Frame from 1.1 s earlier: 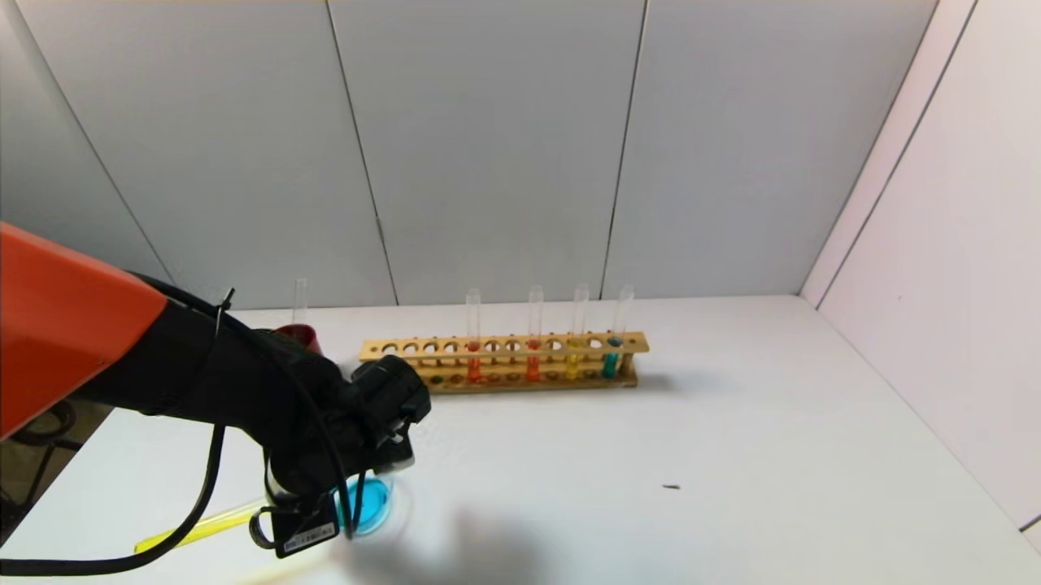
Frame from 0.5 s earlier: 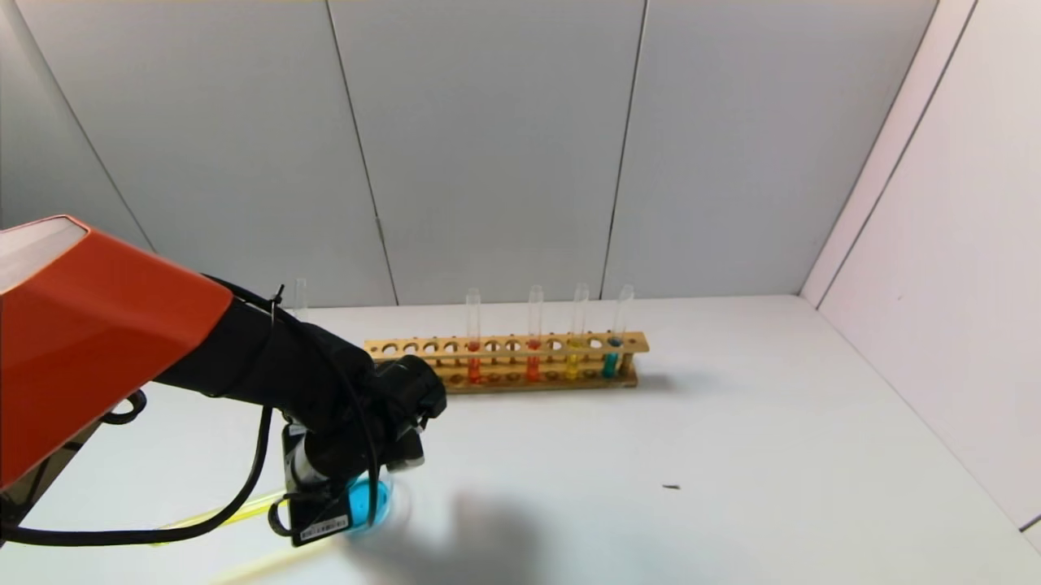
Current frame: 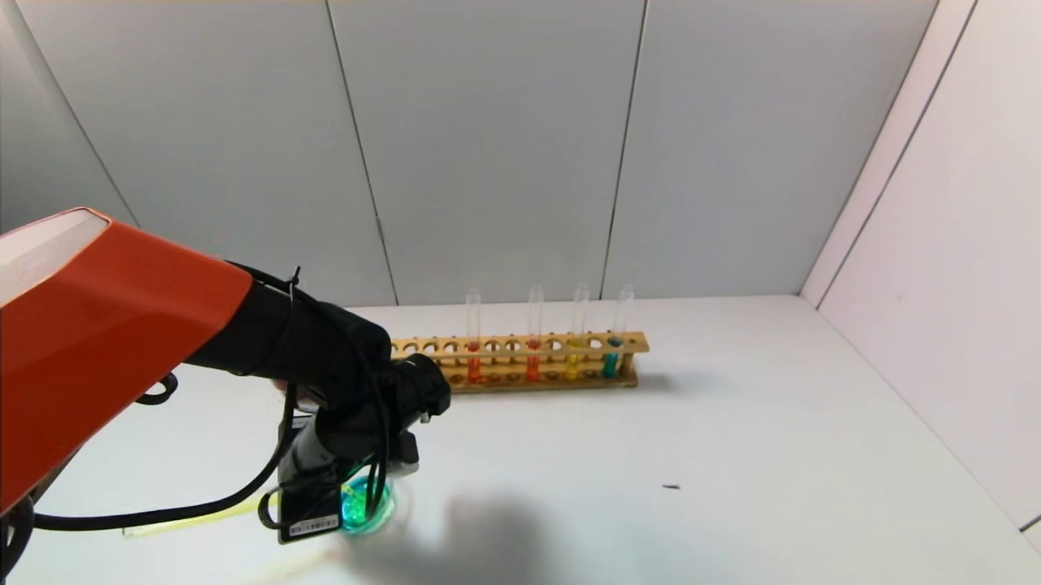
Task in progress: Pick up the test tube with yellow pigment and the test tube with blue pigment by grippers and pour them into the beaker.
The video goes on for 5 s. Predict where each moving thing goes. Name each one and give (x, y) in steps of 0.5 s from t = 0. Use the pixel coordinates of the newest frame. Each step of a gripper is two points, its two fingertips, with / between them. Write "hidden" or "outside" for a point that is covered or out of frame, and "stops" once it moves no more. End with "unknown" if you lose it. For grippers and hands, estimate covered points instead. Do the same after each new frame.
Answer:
glass test tube with yellow pigment: (237, 507) (233, 490) (237, 476) (246, 476) (255, 476) (266, 471) (282, 457) (290, 436) (276, 359) (264, 294) (269, 290)
robot's left gripper: (297, 479)/(298, 494) (290, 471)/(290, 486) (286, 468)/(284, 483) (298, 467)/(297, 482) (312, 465)/(311, 480) (326, 471)/(329, 485) (342, 432)/(351, 443) (329, 361)/(342, 367) (291, 294)/(306, 297) (259, 246)/(272, 248) (266, 244)/(277, 245)

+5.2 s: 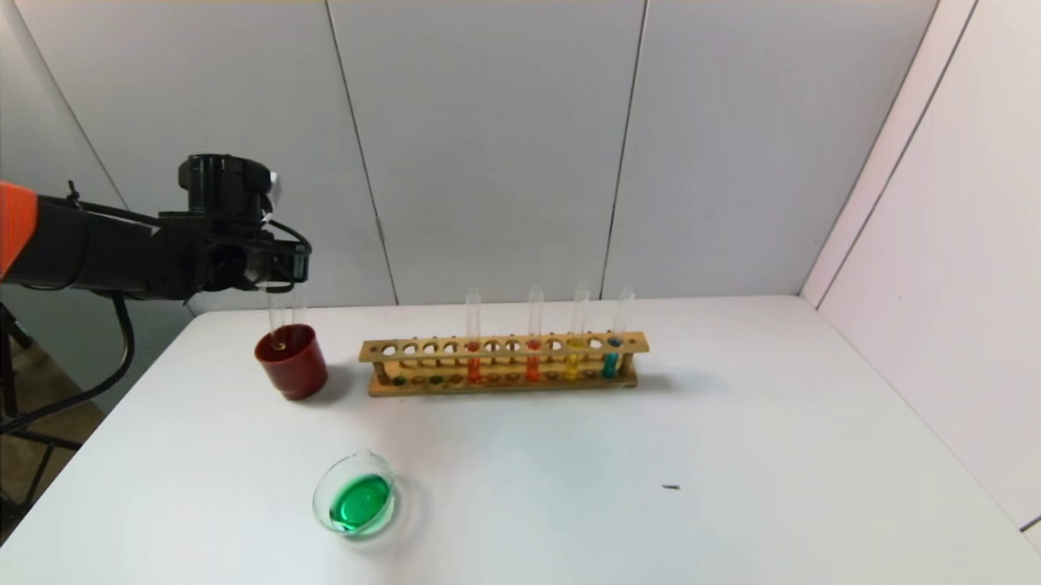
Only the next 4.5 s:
glass test tube with yellow pigment: (273, 294) (281, 330) (284, 348) stops
robot's left gripper: (271, 251)/(283, 252) (278, 286)/(290, 287) (269, 296)/(292, 297) (225, 264)/(298, 269) (139, 225)/(241, 232) outside/(44, 248) outside outside outside outside

